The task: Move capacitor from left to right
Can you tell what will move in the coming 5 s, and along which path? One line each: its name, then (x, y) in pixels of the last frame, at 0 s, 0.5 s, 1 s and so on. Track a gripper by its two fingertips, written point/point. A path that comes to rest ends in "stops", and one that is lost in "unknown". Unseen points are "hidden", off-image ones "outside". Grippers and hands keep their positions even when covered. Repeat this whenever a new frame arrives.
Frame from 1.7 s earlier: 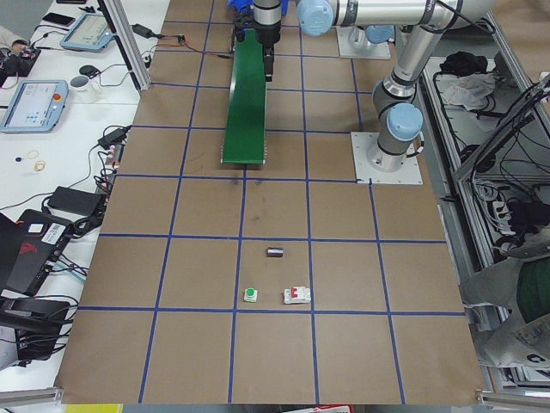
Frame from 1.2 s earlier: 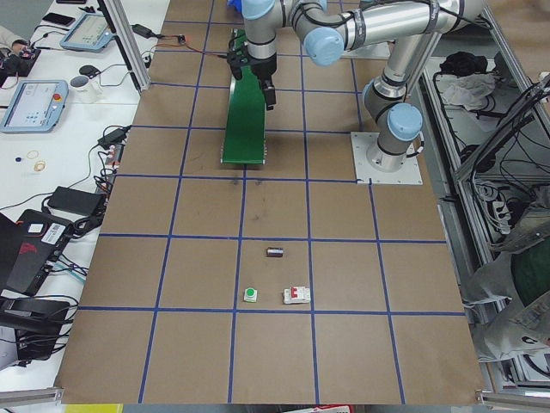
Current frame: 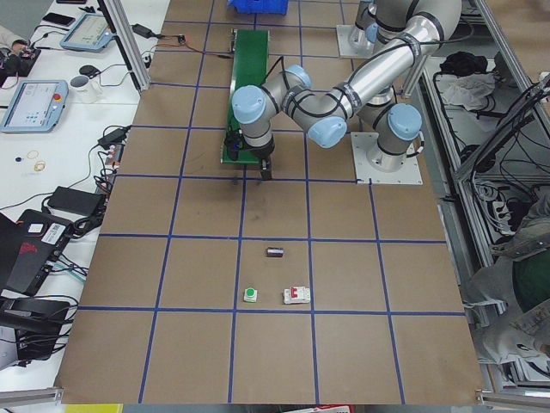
robot's left gripper: (270, 178)/(267, 155) (278, 200)/(274, 176) (280, 228)/(276, 203) (275, 244)/(272, 220) (274, 254)/(271, 229) (272, 258)/(270, 233) (272, 258)/(271, 233) (275, 257)/(273, 232) (279, 261)/(277, 236) stops

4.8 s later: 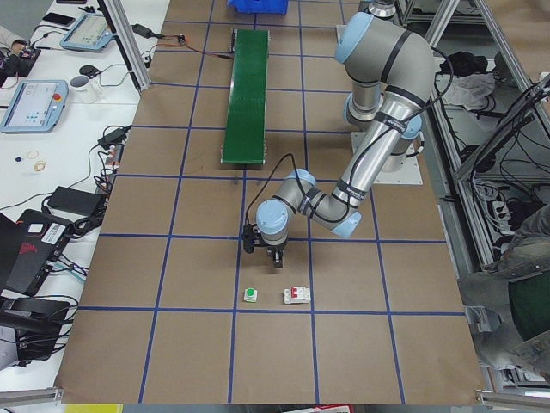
dark cylindrical capacitor: (275, 252) (275, 252) (275, 252) (274, 233) (272, 198) (260, 166) (248, 135) (243, 130) (239, 132) stops
robot's left gripper: (279, 261)/(277, 238) (277, 260)/(276, 242) (277, 256)/(277, 247) (279, 251)/(278, 242) (275, 203)/(274, 195) (259, 162)/(257, 155) (250, 137)/(249, 131) (244, 135)/(245, 129) (242, 138)/(243, 132) (238, 140)/(238, 134) (238, 141)/(238, 134)

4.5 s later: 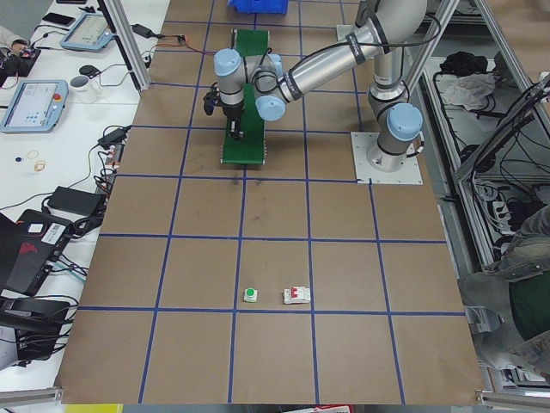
dark cylindrical capacitor: (236, 134) (236, 133) (236, 132) (237, 126) (237, 119) (238, 112) (239, 106) (239, 100) (240, 93) (241, 87) (241, 81)
robot's left gripper: (238, 140)/(239, 134) (238, 140)/(238, 134) (238, 145)/(239, 129) (234, 120)/(233, 102) (232, 111)/(232, 93) (244, 107)/(243, 90) (251, 96)/(252, 79) (258, 91)/(258, 74) stops
robot's right gripper: (257, 3)/outside (257, 3)/outside (257, 2)/outside (257, 2)/outside (257, 4)/outside (257, 8)/outside (258, 13)/(257, 5) (256, 17)/(255, 10) (254, 22)/(253, 15) (254, 25)/(253, 19) (255, 28)/(255, 23)

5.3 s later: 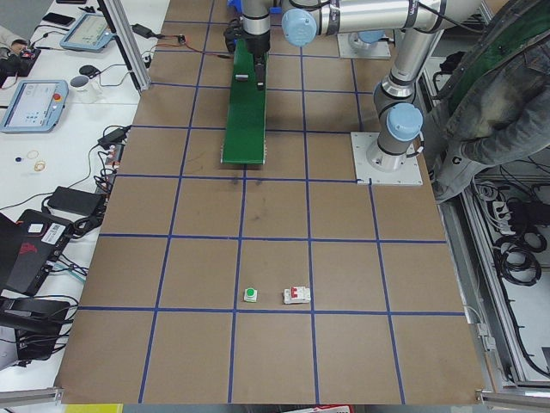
dark cylindrical capacitor: (242, 77) (242, 71) (243, 66) (243, 61) (244, 56) (244, 51) hidden hidden hidden hidden hidden
robot's right gripper: (256, 29)/(256, 24) (255, 31)/(256, 27) (254, 33)/(255, 28) (252, 35)/(254, 30) (249, 37)/(252, 33) (245, 39)/(248, 36) (244, 41)/(245, 37) (246, 43)/(247, 39) (255, 45)/(256, 43) (253, 33)/(254, 30) (249, 9)/(250, 5)

